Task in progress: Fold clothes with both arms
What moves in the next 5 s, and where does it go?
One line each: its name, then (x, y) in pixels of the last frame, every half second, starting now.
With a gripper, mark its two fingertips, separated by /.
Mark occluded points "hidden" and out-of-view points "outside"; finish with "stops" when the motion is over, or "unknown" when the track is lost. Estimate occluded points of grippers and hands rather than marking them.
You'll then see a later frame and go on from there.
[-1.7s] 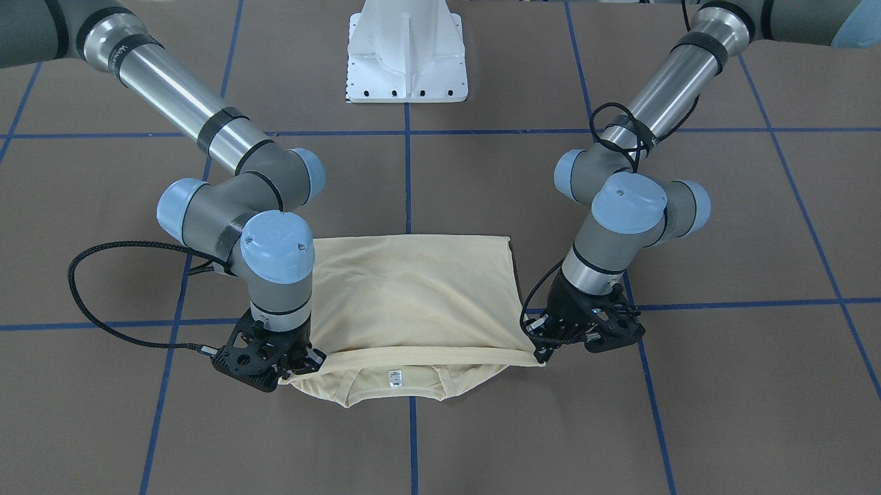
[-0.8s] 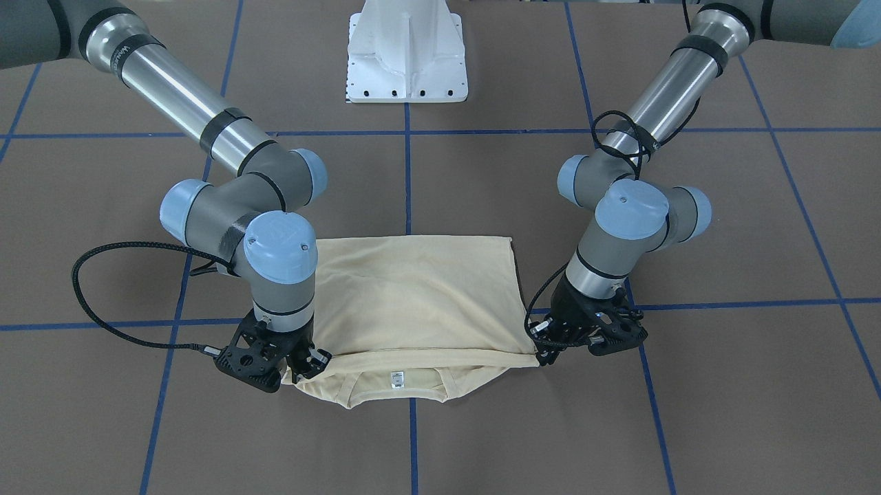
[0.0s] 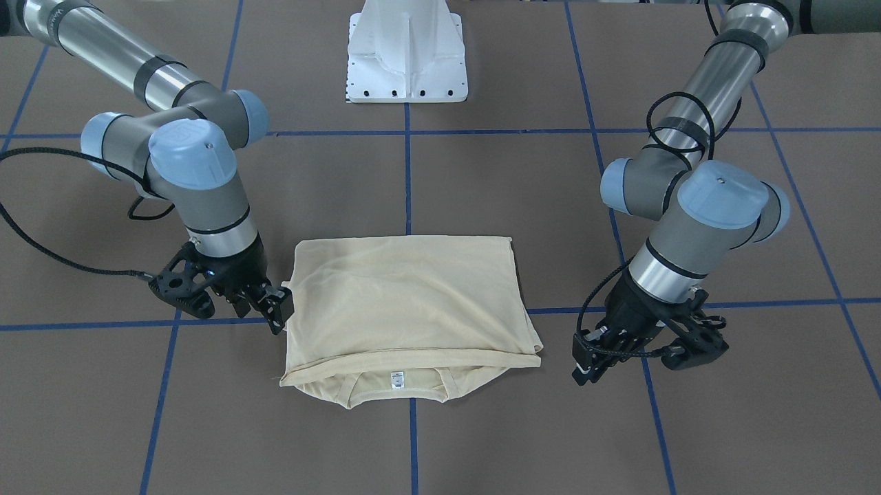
cream T-shirt: (407, 313) (407, 313) (407, 313) (407, 313) (407, 313) (388, 270) (363, 215) stops
robot's left gripper: (587, 378)/(576, 380) (598, 371)/(587, 373) (604, 372)/(593, 374) (612, 370)/(600, 372) (617, 372)/(605, 374) (609, 367)/(597, 369) (573, 331)/(561, 330) (548, 264)/(525, 260) (525, 207)/(491, 203) (497, 201)/(467, 203) (491, 200)/(463, 201)
robot's right gripper: (279, 329)/(247, 314) (296, 272)/(270, 257) (308, 258)/(284, 244) (307, 254)/(293, 245) (303, 248)/(303, 248) (300, 208)/(300, 207) (315, 110)/(315, 109) (320, 62)/(303, 54) (318, 95)/(280, 77) (291, 183)/(251, 162) (281, 218)/(241, 197)

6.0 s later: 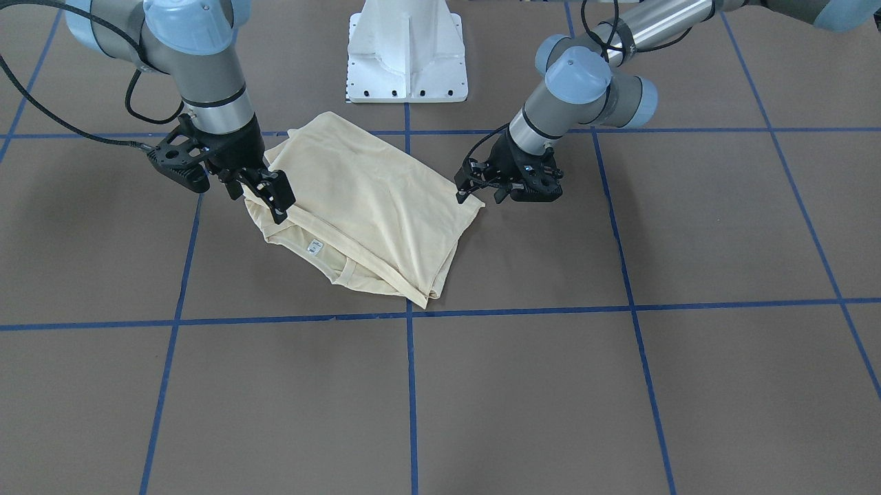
cream T-shirt: (361, 209) (361, 209) (361, 209) (364, 213) (380, 233) (395, 250) (405, 260) (414, 269) stops
robot's left gripper: (494, 201)/(459, 201) (493, 208)/(462, 208) (490, 209)/(463, 209) (474, 209)/(471, 209) (487, 237)/(486, 237) (494, 336)/(493, 336) (507, 354)/(482, 353) (521, 320)/(487, 316) stops
robot's right gripper: (281, 220)/(240, 198) (281, 222)/(240, 199) (282, 221)/(242, 199) (281, 223)/(241, 201) (280, 225)/(240, 202) (282, 226)/(242, 203) (321, 217)/(284, 197) (347, 204)/(314, 186) (357, 191)/(326, 172) (357, 193)/(328, 173) (353, 193)/(333, 179)

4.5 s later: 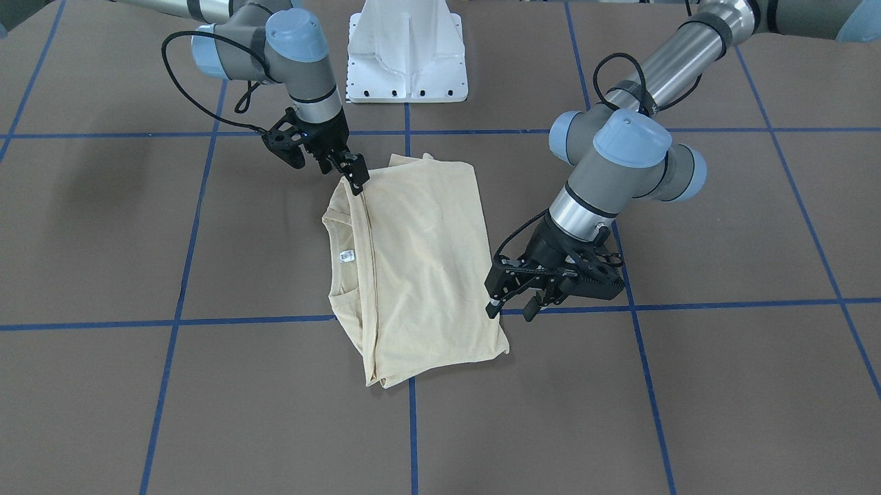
cream T-shirt: (414, 269) (414, 269) (414, 269) (413, 265) (409, 256) (406, 248) (404, 243) (403, 242) (403, 241) (403, 241) (400, 233)
robot's left gripper: (524, 318)/(490, 315) (524, 318)/(490, 315) (523, 318)/(489, 315) (522, 317)/(489, 315) (518, 297)/(486, 294) (486, 195)/(462, 197) (475, 145)/(454, 151) (469, 143)/(450, 149) (467, 145)/(450, 150) (464, 148)/(449, 153) (457, 151)/(455, 152)
robot's right gripper: (357, 193)/(328, 173) (354, 193)/(333, 178) (353, 193)/(338, 182) (348, 189)/(347, 188) (351, 183)/(349, 181) (344, 157)/(342, 156) (341, 152)/(340, 150) stops

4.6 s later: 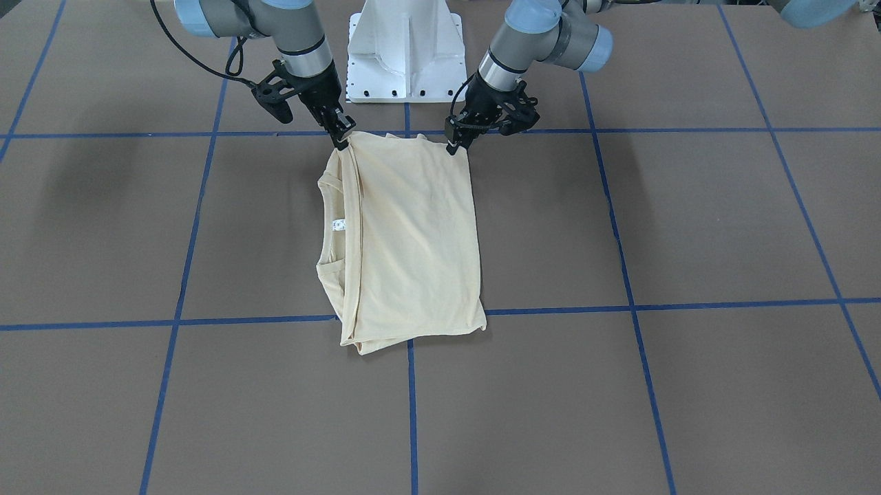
cream T-shirt: (403, 241) (400, 230) (396, 220) (396, 228) (400, 257) (398, 274) (395, 288) stops
robot's left gripper: (462, 149)/(448, 154) (456, 149)/(456, 150) (452, 125)/(451, 125) (459, 136)/(458, 136) (479, 218)/(478, 218) (476, 273)/(475, 273) (503, 319)/(486, 325) (529, 323)/(491, 335) (580, 305)/(536, 301) (738, 273)/(684, 253) outside/(813, 245)
robot's right gripper: (342, 148)/(341, 147) (342, 148)/(341, 147) (330, 136)/(328, 134) (330, 151)/(329, 150) (331, 230)/(330, 229) (339, 285)/(338, 283) (340, 345)/(330, 337) (338, 370)/(301, 341) (266, 371)/(219, 346) (65, 363)/(2, 359) outside

